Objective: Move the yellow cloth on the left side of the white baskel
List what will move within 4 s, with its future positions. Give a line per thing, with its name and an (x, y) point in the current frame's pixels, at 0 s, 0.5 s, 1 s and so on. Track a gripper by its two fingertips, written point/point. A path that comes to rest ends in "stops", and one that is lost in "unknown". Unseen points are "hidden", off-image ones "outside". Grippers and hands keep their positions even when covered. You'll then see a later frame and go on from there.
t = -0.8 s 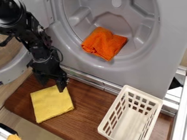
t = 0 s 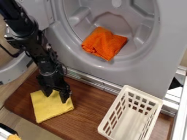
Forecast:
yellow cloth: (52, 103) (52, 103) (52, 102) (53, 103) (65, 107) (79, 111) (85, 114) (85, 119) (83, 124)
white plastic basket: (132, 117) (132, 117) (132, 117) (132, 117) (132, 117) (132, 117) (133, 118) (135, 119) (136, 120)
black robot gripper: (47, 97)/(64, 103) (49, 99)/(64, 105) (49, 100)/(65, 106) (50, 100)/(66, 106) (63, 104)/(78, 112) (76, 109)/(92, 119) (83, 111)/(99, 122) (83, 113)/(100, 125) (81, 111)/(98, 123)

